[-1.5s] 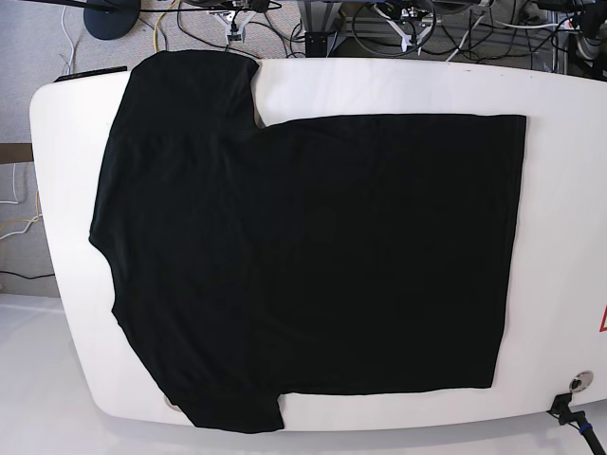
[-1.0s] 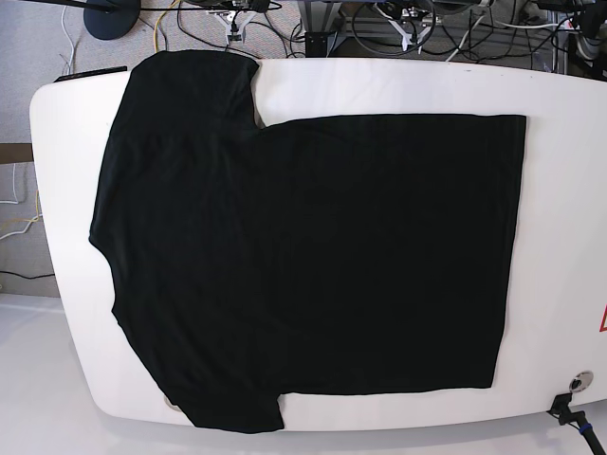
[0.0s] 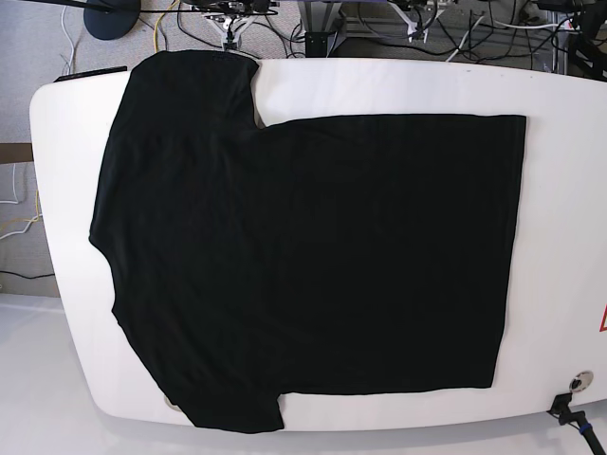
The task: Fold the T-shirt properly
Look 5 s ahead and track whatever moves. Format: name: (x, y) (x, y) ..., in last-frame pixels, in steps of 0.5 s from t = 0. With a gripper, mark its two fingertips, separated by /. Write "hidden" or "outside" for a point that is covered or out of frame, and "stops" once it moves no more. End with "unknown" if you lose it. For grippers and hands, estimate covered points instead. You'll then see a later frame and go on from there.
robot's left gripper: (411, 5)/(409, 4) outside outside outside (488, 44)/(462, 40) (524, 117)/(499, 118) (538, 136)/(515, 138) stops
robot's right gripper: (239, 13)/(238, 13) outside outside outside (224, 13)/(195, 15) (200, 93)/(174, 88) (130, 131)/(117, 119) (125, 107)/(114, 95) (128, 99)/(116, 88) (148, 105)/(133, 91) (151, 95)/(139, 85)

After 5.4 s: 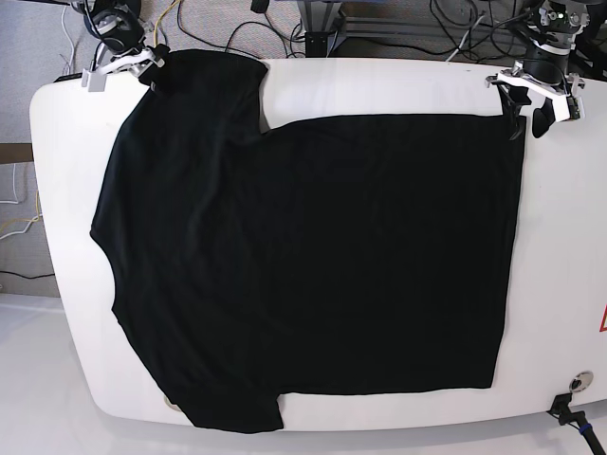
black T-shirt: (301, 244) (302, 244) (303, 244) (303, 244) (303, 244) (306, 234) (310, 224) (307, 229) (302, 256) (305, 276) (306, 280)
robot's left gripper: (539, 139)/(515, 140) (539, 135)/(516, 137) (557, 139)/(528, 146) (528, 134)/(501, 140) (516, 133)/(504, 135) (510, 137)/(510, 137) (519, 102)/(519, 102) (533, 159)/(532, 159) (514, 228)/(514, 228) (522, 254)/(522, 254) (516, 258)/(516, 258)
robot's right gripper: (169, 95)/(158, 86) (167, 86)/(166, 85) (167, 87)/(166, 86) (167, 87)/(166, 86) (167, 87)/(166, 86) (167, 87)/(166, 87) (172, 67)/(171, 67) (162, 124)/(161, 124) (145, 191)/(145, 190) (136, 251)/(135, 250) (135, 269)/(134, 269)

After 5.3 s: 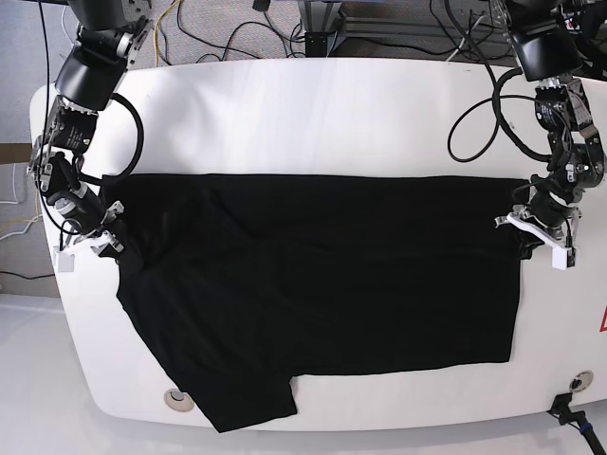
black T-shirt: (305, 281) (306, 282) (307, 283) (308, 283) (308, 283) (309, 283) (310, 283) (312, 270) (316, 221) (326, 187) (327, 187)
robot's left gripper: (518, 260)/(518, 260) (531, 277)/(529, 277) (570, 284)/(548, 285) (562, 256)/(532, 255) (568, 236)/(539, 238) (546, 214)/(519, 216) (521, 206)/(509, 206) (517, 190)/(515, 190) (537, 132)/(534, 131) (540, 106)/(537, 105) (573, 119)/(543, 110)
robot's right gripper: (135, 275)/(135, 274) (140, 295)/(135, 289) (102, 266)/(79, 256) (120, 225)/(91, 223) (124, 215)/(97, 209) (127, 214)/(124, 214) (127, 214)/(125, 214) (135, 191)/(132, 191) (139, 111)/(135, 111) (142, 97)/(139, 97) (149, 116)/(115, 120)

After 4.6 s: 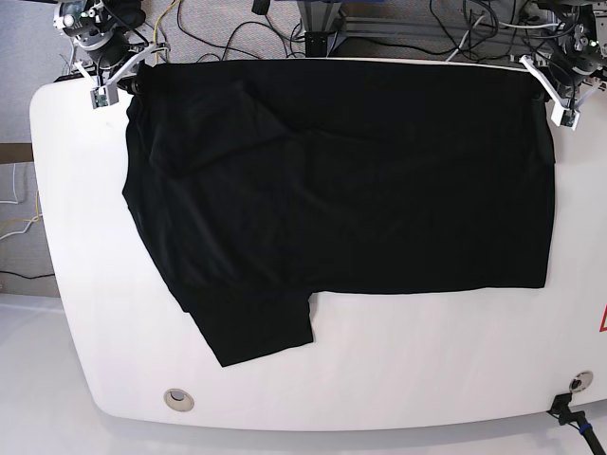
black T-shirt: (326, 187) (327, 187) (327, 187) (327, 187) (327, 187) (327, 187) (326, 187) (326, 187) (327, 187) (330, 189) (337, 170)
robot's left gripper: (540, 103)/(537, 102) (589, 150)/(558, 142) (590, 282)/(561, 281) (562, 279)/(538, 285) (563, 261)/(539, 269) (536, 272)/(517, 277) (524, 274)/(523, 274) (525, 271)/(524, 271) (525, 271)/(524, 271) (545, 283)/(543, 284) (547, 254)/(546, 254)
robot's right gripper: (142, 97)/(139, 98) (148, 133)/(113, 137) (144, 217)/(109, 220) (159, 229)/(125, 233) (157, 229)/(124, 232) (155, 235)/(122, 238) (157, 312)/(126, 310) (185, 295)/(157, 290) (199, 297)/(183, 294) (189, 295)/(187, 295) (153, 265)/(151, 266)

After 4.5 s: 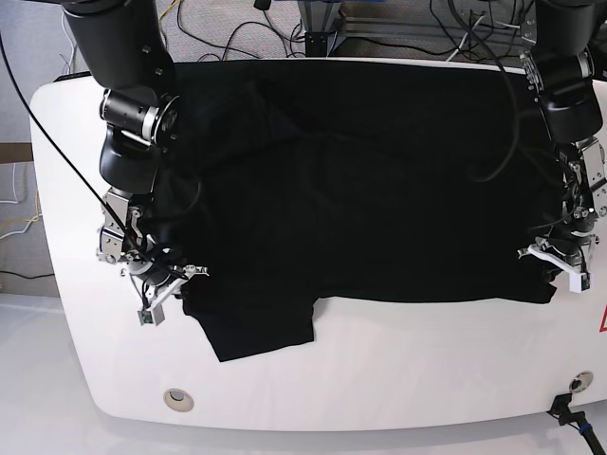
black T-shirt: (330, 190) (337, 168) (344, 147) (349, 131) (349, 131) (349, 131) (350, 129) (354, 127) (357, 124) (358, 123) (360, 130)
robot's left gripper: (545, 284)/(544, 284) (548, 251)/(547, 251) (580, 213)/(579, 213) (588, 176)/(569, 175) outside/(597, 207) (578, 199)/(555, 200) (560, 200)/(559, 200) (583, 181)/(581, 180) (588, 134)/(587, 134) (581, 126)/(569, 125) (576, 149)/(563, 148)
robot's right gripper: (187, 295)/(185, 294) (152, 263)/(150, 263) (173, 199)/(170, 200) (198, 160)/(170, 170) (205, 167)/(176, 177) (206, 165)/(178, 175) (205, 168)/(177, 176) (204, 172)/(176, 180) (212, 167)/(184, 174) (212, 167)/(184, 175) (211, 173)/(183, 181)

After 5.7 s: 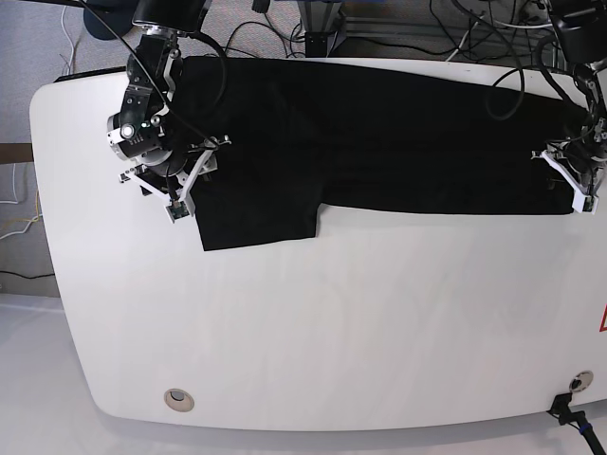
black T-shirt: (355, 147) (356, 144) (357, 142) (358, 141) (360, 139) (362, 135) (363, 134) (363, 134) (381, 116) (390, 113) (398, 111)
robot's left gripper: (555, 188)/(543, 186) (558, 187)/(546, 185) (580, 201)/(565, 200) (580, 204)/(564, 203) (580, 204)/(564, 203) (569, 202)/(554, 201) (564, 200)/(549, 199) (559, 200)/(544, 198) (559, 203)/(543, 201) (551, 205)/(535, 203) (550, 204)/(534, 202)
robot's right gripper: (210, 183)/(182, 190) (203, 258)/(175, 262) (223, 245)/(199, 243) (258, 242)/(240, 241) (239, 224)/(238, 225) (280, 121)/(279, 122) (245, 135)/(220, 149) (254, 191)/(225, 205) (318, 133)/(290, 152) (317, 123)/(291, 144) (291, 113)/(290, 113)

